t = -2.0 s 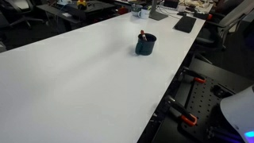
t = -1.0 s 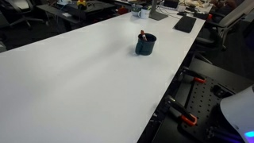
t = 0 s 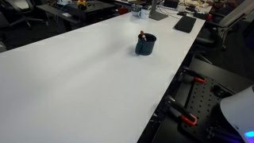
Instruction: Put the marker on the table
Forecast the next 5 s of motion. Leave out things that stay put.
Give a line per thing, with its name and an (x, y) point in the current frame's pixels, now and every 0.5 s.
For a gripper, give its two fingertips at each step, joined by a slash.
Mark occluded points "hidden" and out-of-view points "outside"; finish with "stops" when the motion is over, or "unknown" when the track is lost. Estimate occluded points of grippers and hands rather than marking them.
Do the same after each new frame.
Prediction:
gripper: outside outside outside (177, 4)/(163, 11) (171, 11)/(157, 19) (167, 17)/(155, 25) (158, 21)/(145, 28) (156, 24)/(144, 31) (153, 27)/(141, 34) (153, 27)/(141, 34) (151, 28)/(139, 35)

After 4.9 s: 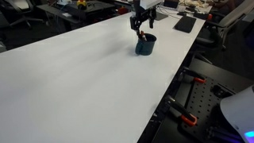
gripper: (151, 28)/(139, 35) (150, 30)/(141, 36) (148, 33)/(144, 36) (146, 35)/(146, 35) (149, 33)/(143, 36) (150, 29)/(140, 36) (149, 31)/(139, 38) (149, 31)/(139, 38) (147, 29)/(136, 35) (143, 34)/(135, 39) (143, 36)/(135, 41)

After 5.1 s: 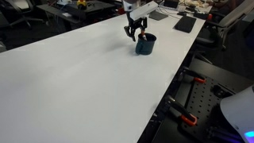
gripper: (143, 36)/(135, 41) (143, 30)/(132, 36) (149, 25)/(138, 32) (149, 26)/(137, 33) (145, 23)/(133, 29) (156, 21)/(144, 27) (156, 21)/(144, 28) (149, 23)/(137, 30) (149, 24)/(138, 31) (150, 25)/(139, 32) (152, 26)/(141, 34)

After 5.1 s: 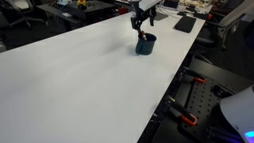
red marker: (146, 39) (148, 39) (149, 40) stops
gripper: (152, 26)/(141, 34) (149, 29)/(143, 33) (147, 31)/(145, 32) (147, 31)/(145, 32) (145, 30)/(143, 31) (140, 24)/(138, 25) (140, 23)/(136, 25) (146, 24)/(145, 24) (155, 18)/(150, 23) (154, 22)/(147, 31) (154, 27)/(148, 36)

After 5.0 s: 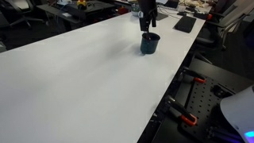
red marker: (150, 41) (150, 41) (151, 40) (151, 40) (152, 39) (150, 38) (146, 32) (139, 21) (134, 12) (135, 17) (136, 27)
dark teal mug: (150, 43) (150, 43) (151, 43) (151, 42) (152, 42) (151, 42) (149, 41) (147, 41) stops
gripper: (154, 27)/(148, 36) (152, 30)/(148, 37) (152, 30)/(147, 38) (150, 34)/(148, 36) (149, 32)/(148, 34) (148, 32)/(147, 33) (141, 22)/(139, 24) (134, 8)/(132, 9) (132, 1)/(130, 2) (134, 7)/(132, 8) (135, 20)/(132, 21)

